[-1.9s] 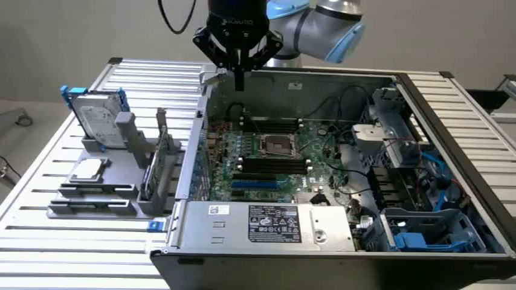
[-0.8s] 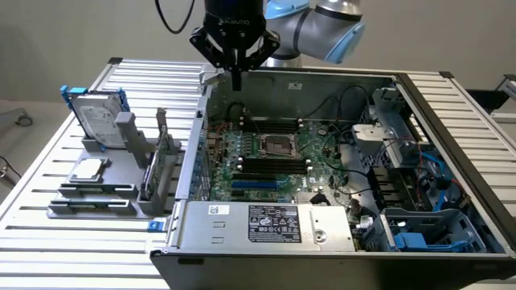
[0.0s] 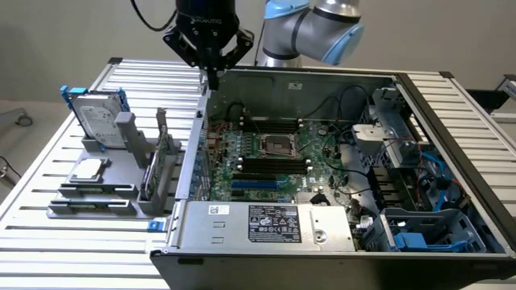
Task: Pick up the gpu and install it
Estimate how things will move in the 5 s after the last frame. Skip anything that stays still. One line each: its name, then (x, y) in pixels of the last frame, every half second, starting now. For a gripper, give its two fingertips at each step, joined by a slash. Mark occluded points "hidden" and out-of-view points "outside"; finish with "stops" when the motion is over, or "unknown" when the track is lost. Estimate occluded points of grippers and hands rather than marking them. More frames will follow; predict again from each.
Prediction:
gripper: (214, 86)/(213, 86) (200, 86)/(199, 86) (187, 87)/(186, 86) (174, 88)/(174, 88) (166, 90)/(166, 90) (164, 93)/(164, 93) (162, 96)/(162, 96) (157, 98)/(157, 98) (151, 101)/(151, 101) (142, 104)/(142, 104) (140, 106)/(139, 106)

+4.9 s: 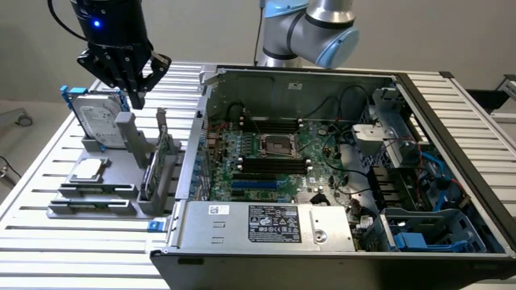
gripper: (139, 106)/(139, 106) (139, 106)/(139, 106) (139, 106)/(139, 106) (139, 106)/(139, 106) (144, 107)/(134, 106) (148, 109)/(132, 108) (149, 113)/(134, 112) (151, 117)/(135, 116) (152, 121)/(136, 120) (153, 125)/(138, 124) (154, 130)/(139, 129)

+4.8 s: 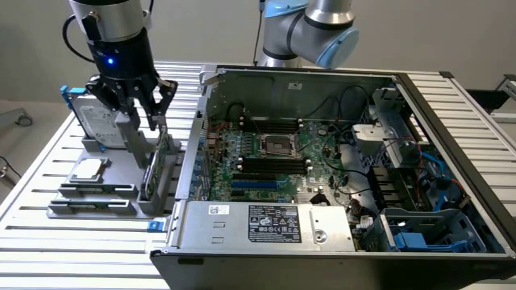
gripper: (153, 127)/(138, 126) (154, 133)/(139, 132) (155, 140)/(140, 140) (156, 147)/(141, 147) (158, 150)/(143, 150) (159, 154)/(144, 153) (160, 157)/(146, 156) stops

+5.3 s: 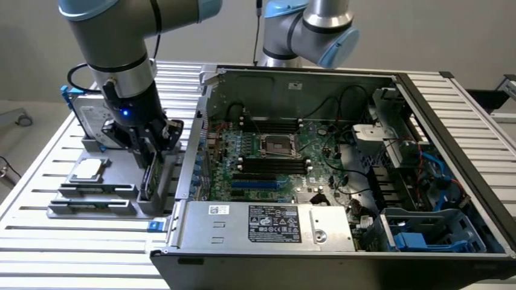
graphics card: (155, 165) (155, 166) (155, 167) (155, 167) (153, 164) (150, 160) (147, 153) (143, 145) (140, 136) (140, 127) (146, 118)
gripper: (162, 159)/(149, 159) (162, 159)/(149, 159) (160, 160)/(151, 159) (160, 160)/(151, 160) (159, 157)/(150, 157) (156, 150)/(147, 150) (153, 142)/(144, 141) (149, 133)/(140, 132) (146, 123)/(136, 123) (146, 113)/(136, 113) (153, 102)/(143, 102)

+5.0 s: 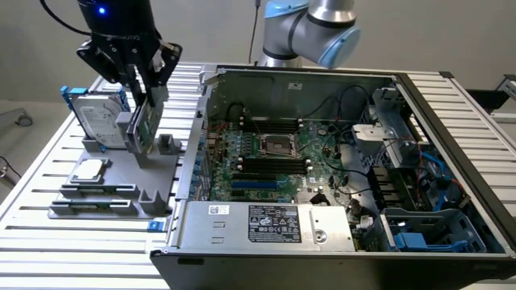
graphics card: (146, 118) (157, 108) (170, 100) (183, 94) (198, 95) (213, 97) (229, 100) (244, 103) (260, 107) (275, 111) (285, 113)
gripper: (153, 102)/(143, 102) (165, 91)/(154, 90) (177, 79)/(165, 78) (192, 76)/(180, 76) (207, 77)/(196, 76) (223, 78)/(211, 77) (238, 82)/(227, 81) (253, 86)/(242, 86) (267, 91)/(257, 91) (281, 96)/(271, 96) (288, 99)/(278, 99)

